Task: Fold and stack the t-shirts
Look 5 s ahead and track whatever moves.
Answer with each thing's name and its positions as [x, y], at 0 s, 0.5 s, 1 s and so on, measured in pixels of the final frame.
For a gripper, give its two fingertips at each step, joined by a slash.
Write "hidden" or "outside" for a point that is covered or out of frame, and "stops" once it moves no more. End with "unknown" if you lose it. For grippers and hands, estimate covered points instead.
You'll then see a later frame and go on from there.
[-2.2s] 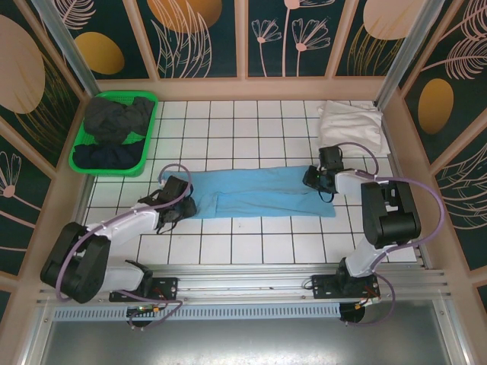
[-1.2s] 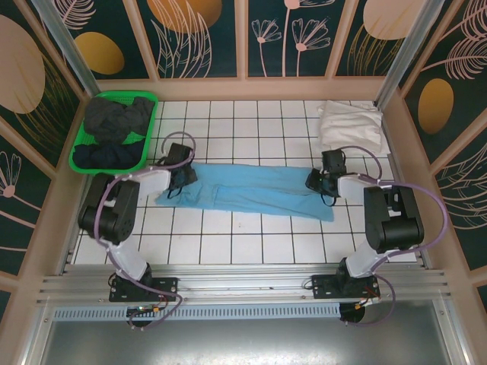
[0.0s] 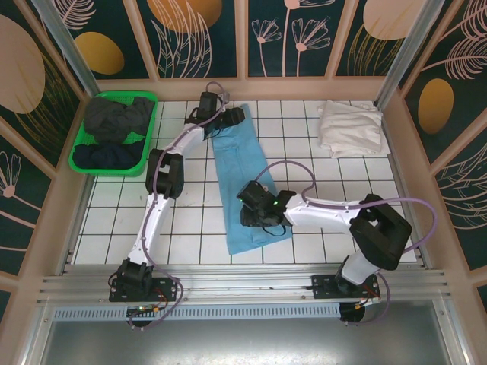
light blue t-shirt: [247, 182] [241, 189] [241, 189] [241, 189] [241, 189] [241, 189] [240, 185] [238, 167] [238, 160] [238, 156] [239, 154]
robot's left gripper: [233, 118]/[242, 115] [225, 102]/[241, 99] [192, 160]/[215, 156] [205, 239]/[222, 238] [210, 246]/[223, 246] [218, 246]/[229, 248] [224, 254]/[225, 254] [220, 200]/[221, 200] [216, 171]/[216, 171] [216, 159]/[221, 157] [205, 147]/[218, 144]
robot's right gripper: [247, 218]/[255, 218] [239, 229]/[247, 228] [274, 227]/[286, 228] [272, 243]/[284, 245] [273, 244]/[283, 244] [265, 242]/[274, 242] [269, 242]/[269, 242] [264, 189]/[264, 189] [261, 163]/[261, 163] [258, 153]/[261, 153] [263, 150]/[272, 151]

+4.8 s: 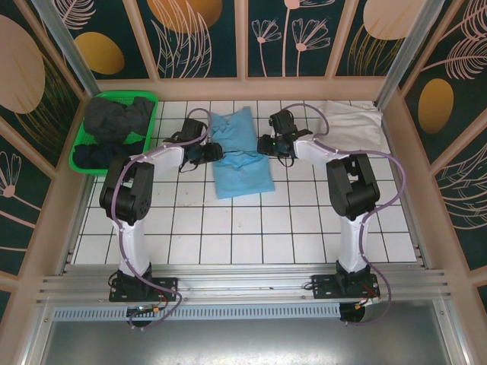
light blue t-shirt: [239, 154] [239, 154] [239, 154] [239, 154] [238, 152] [238, 149] [235, 148] [235, 155] [240, 163] [243, 166] [247, 169]
robot's left gripper: [207, 157]/[219, 154] [206, 152]/[219, 149] [224, 161]/[233, 161] [218, 152]/[225, 151] [212, 150]/[221, 149] [230, 177]/[240, 177] [222, 185]/[232, 186] [216, 164]/[230, 165] [231, 158]/[242, 165] [242, 164]/[242, 164] [233, 149]/[244, 155]
robot's right gripper: [261, 148]/[270, 149] [248, 157]/[255, 157] [247, 139]/[253, 139] [254, 156]/[261, 156] [247, 152]/[253, 153] [245, 140]/[251, 140] [250, 143]/[257, 144] [251, 182]/[256, 183] [259, 192]/[264, 192] [262, 192]/[267, 192] [265, 199]/[271, 200]

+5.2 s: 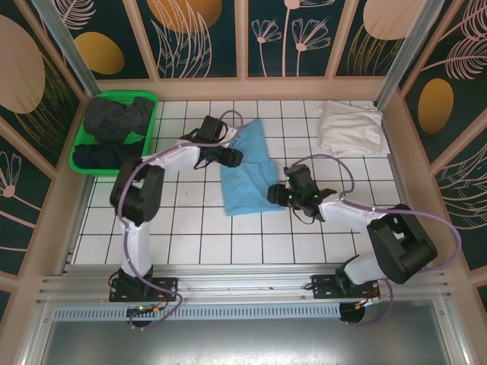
light blue t-shirt: [248, 170] [248, 170] [248, 170] [245, 168] [244, 166] [248, 162] [250, 159] [250, 158] [250, 157] [248, 157] [263, 176]
robot's left gripper: [225, 153]/[239, 158] [220, 204]/[233, 207] [230, 209]/[237, 210] [231, 205]/[232, 205] [219, 169]/[220, 169] [220, 146]/[221, 146] [208, 138]/[216, 136] [223, 167]/[230, 166] [215, 151]/[225, 150] [226, 143]/[233, 142] [245, 190]/[248, 190]
robot's right gripper: [271, 193]/[281, 195] [275, 203]/[286, 205] [278, 204]/[285, 205] [276, 201]/[276, 201] [263, 159]/[264, 159] [268, 139]/[268, 139] [265, 127]/[275, 130] [259, 137]/[261, 137] [245, 134]/[258, 135] [258, 149]/[273, 150] [270, 152]/[281, 154]

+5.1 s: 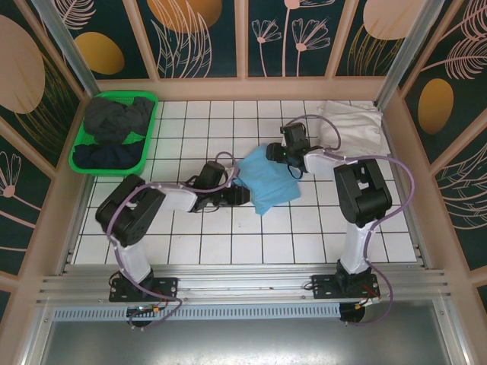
light blue t-shirt: [266, 179] [264, 179] [264, 183] [264, 187] [264, 189] [264, 189] [261, 188] [268, 181] [300, 153] [338, 121] [350, 124]
robot's left gripper: [244, 196]/[250, 196] [232, 158]/[241, 157] [238, 184]/[239, 184] [235, 189]/[242, 189] [233, 191]/[241, 191] [231, 173]/[241, 172] [234, 171]/[242, 170] [224, 170]/[233, 169] [209, 163]/[219, 162] [208, 165]/[218, 164] [203, 163]/[214, 162]
robot's right gripper: [271, 151]/[281, 153] [272, 176]/[284, 176] [279, 186]/[290, 186] [280, 187]/[292, 188] [281, 203]/[295, 203] [283, 182]/[300, 185] [269, 182]/[285, 184] [279, 179]/[280, 179] [300, 141]/[302, 141] [351, 105]/[353, 106] [365, 113]/[369, 114]

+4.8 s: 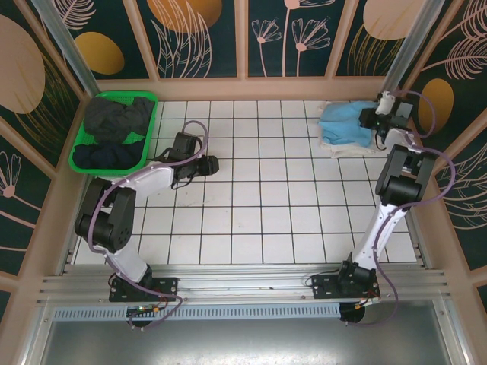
robot's left gripper: [205, 166]/[215, 165] [201, 165]/[213, 164] [199, 170]/[212, 169] [198, 172]/[211, 171] [198, 172]/[211, 171] [197, 171]/[210, 171] [197, 171]/[210, 171] [186, 164]/[208, 163] [154, 162]/[182, 158] [123, 171]/[150, 162] [131, 167]/[157, 163]
robot's right gripper: [362, 113]/[363, 113] [369, 114]/[380, 118] [355, 111]/[372, 115] [328, 126]/[347, 127] [335, 126]/[341, 125] [342, 124]/[345, 124] [332, 144]/[344, 142] [347, 112]/[366, 117] [348, 113]/[371, 121] [336, 157]/[362, 163] [331, 164]/[356, 169]

